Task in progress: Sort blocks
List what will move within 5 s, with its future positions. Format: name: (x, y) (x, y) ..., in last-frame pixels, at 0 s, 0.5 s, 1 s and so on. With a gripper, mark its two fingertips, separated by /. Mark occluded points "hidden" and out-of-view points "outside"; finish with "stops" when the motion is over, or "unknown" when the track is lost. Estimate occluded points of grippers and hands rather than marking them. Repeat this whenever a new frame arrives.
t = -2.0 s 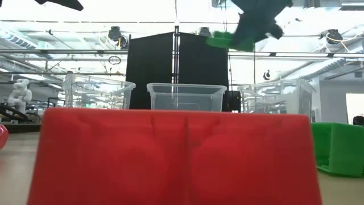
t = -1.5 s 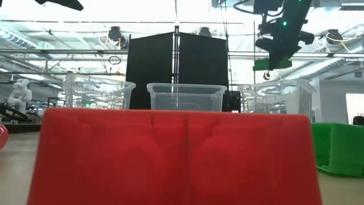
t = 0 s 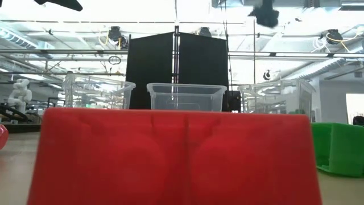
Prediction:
green block: (340, 149) (340, 149) (341, 147) (344, 141) (347, 142) (349, 140) (349, 140) (348, 140) (339, 137) (306, 113) (244, 43)
robot's right gripper: outside/(243, 19) outside/(238, 1) (306, 67)/(258, 85) outside/(293, 157) outside/(306, 163) outside/(307, 113) outside/(312, 97) outside/(322, 115) outside/(335, 158) (284, 122)/(271, 121) (246, 44)/(249, 45)

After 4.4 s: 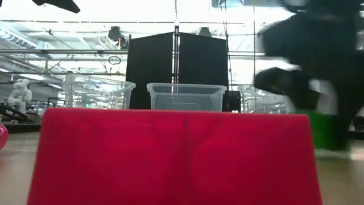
green block: (323, 131) (240, 39) (260, 63) (278, 87) (271, 118) stops
robot's right gripper: (331, 150)/(309, 146) (233, 46)/(235, 47) (274, 69)/(278, 68) (272, 89)/(279, 87) (237, 41)/(246, 48) outside/(185, 0) (86, 1)/(103, 24) (52, 84)/(79, 90) (69, 144)/(92, 139) (73, 134)/(86, 133) (106, 60)/(115, 64)

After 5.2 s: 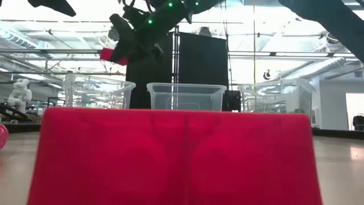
red block: (114, 56) (121, 43) (117, 58) (115, 67) hidden hidden hidden hidden hidden hidden hidden
long blue block: hidden hidden hidden hidden hidden hidden hidden hidden hidden (139, 83) (162, 31)
robot's left gripper: (74, 16)/outside (74, 16)/outside (74, 16)/outside (74, 16)/outside (74, 16)/outside (73, 16)/outside (73, 17)/outside (68, 24)/outside (65, 25)/(60, 1) stops
robot's right gripper: (114, 58)/(121, 62) (118, 43)/(125, 48) (113, 65)/(119, 68) (110, 66)/(122, 72) (124, 9)/(133, 17) (136, 2)/(136, 11) (148, 93)/(121, 79) (144, 134)/(113, 119) (138, 149)/(119, 139) (132, 86)/(132, 85) (156, 29)/(156, 29)

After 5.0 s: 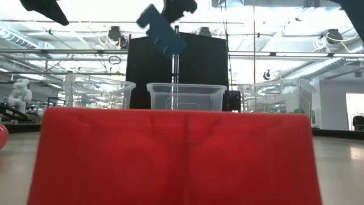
long blue block: (162, 31) (176, 44) (185, 63) (187, 67) (190, 70) (192, 71) (190, 80) (185, 94) (180, 108) hidden hidden
robot's left gripper: (66, 25)/(61, 1) (67, 25)/(62, 1) (66, 25)/(62, 1) (66, 25)/(62, 1) (75, 21)/outside (112, 2)/outside (165, 24)/(175, 15) (169, 38)/(179, 35) (168, 57)/(178, 56) (164, 46)/(173, 43) outside
robot's right gripper: (156, 29)/(156, 29) (177, 28)/(177, 28) (182, 62)/(182, 62) (181, 65)/(182, 66) (185, 68)/(187, 68) (187, 69)/(189, 69) (185, 68)/(187, 67) (180, 64)/(182, 64) (178, 63)/(180, 63) (185, 59)/(187, 59) outside

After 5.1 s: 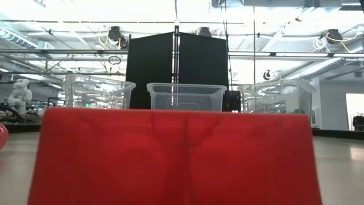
red block: (175, 165) (175, 165) (175, 165) (175, 165) (173, 163) (174, 155) (177, 106) (144, 37) (126, 42) (116, 73) (106, 103)
robot's left gripper: outside (114, 1)/outside (102, 4)/outside (102, 4)/outside (101, 6)/outside (99, 9)/outside (99, 13)/outside (90, 18)/outside (78, 28)/(82, 13) stops
robot's right gripper: outside outside outside/(110, 26) (128, 87)/(142, 109) (174, 199)/(162, 160) outside (185, 103)/(177, 101) (139, 39)/(143, 41) (122, 40)/(127, 43) (105, 63)/(111, 65) (107, 71)/(120, 74)

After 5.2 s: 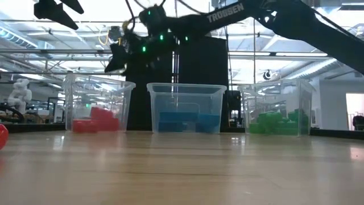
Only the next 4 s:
small red block: (1, 137) (1, 137) (1, 137) (2, 136) (3, 138) (22, 118) (60, 74) (110, 41) (117, 52)
robot's left gripper: (77, 28)/(83, 14) (77, 29)/(82, 15) (76, 29)/(81, 14) (76, 29)/(80, 14) (76, 29)/(80, 14) (76, 29)/(80, 14) (72, 32)/(77, 18) (74, 32)/(78, 19) (74, 31)/(80, 19)
robot's right gripper: (106, 68)/(122, 72) outside outside outside outside outside (30, 74)/(57, 81) (103, 36)/(116, 41) (106, 39)/(120, 46)

